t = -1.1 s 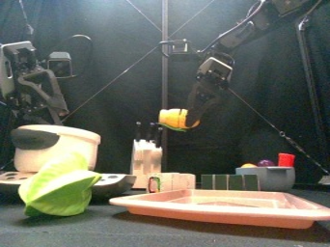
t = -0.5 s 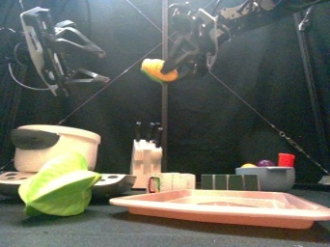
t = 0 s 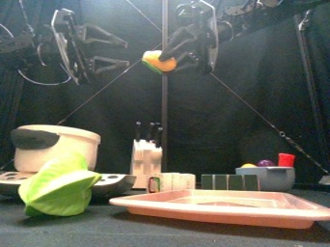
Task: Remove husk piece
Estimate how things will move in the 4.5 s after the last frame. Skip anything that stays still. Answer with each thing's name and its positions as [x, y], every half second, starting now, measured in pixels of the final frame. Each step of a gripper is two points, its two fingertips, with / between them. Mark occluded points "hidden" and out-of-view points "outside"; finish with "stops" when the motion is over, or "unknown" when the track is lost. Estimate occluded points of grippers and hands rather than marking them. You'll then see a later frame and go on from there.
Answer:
yellow toy corn cob: [159, 61] [162, 53] [166, 45] [168, 39] [170, 39] stops
green corn husk piece: [153, 67] [155, 59] [158, 51] [160, 45] [162, 44] [163, 44] [163, 46] [163, 46] [163, 47] [162, 49]
left gripper: [127, 45]/[129, 64] [136, 41]/[139, 60] [145, 37]/[149, 56] [154, 35]/[157, 52] [158, 38]/[160, 51] [162, 41]/[162, 49] [165, 48]/[164, 52] [165, 49]/[164, 52] [163, 50]/[163, 53] [161, 52]/[161, 55]
right gripper: [160, 59]/[172, 68] [164, 52]/[175, 61] [167, 44]/[178, 55] [170, 39]/[181, 51] [171, 39]/[181, 51] [172, 40]/[182, 52] [170, 41]/[181, 53] stops

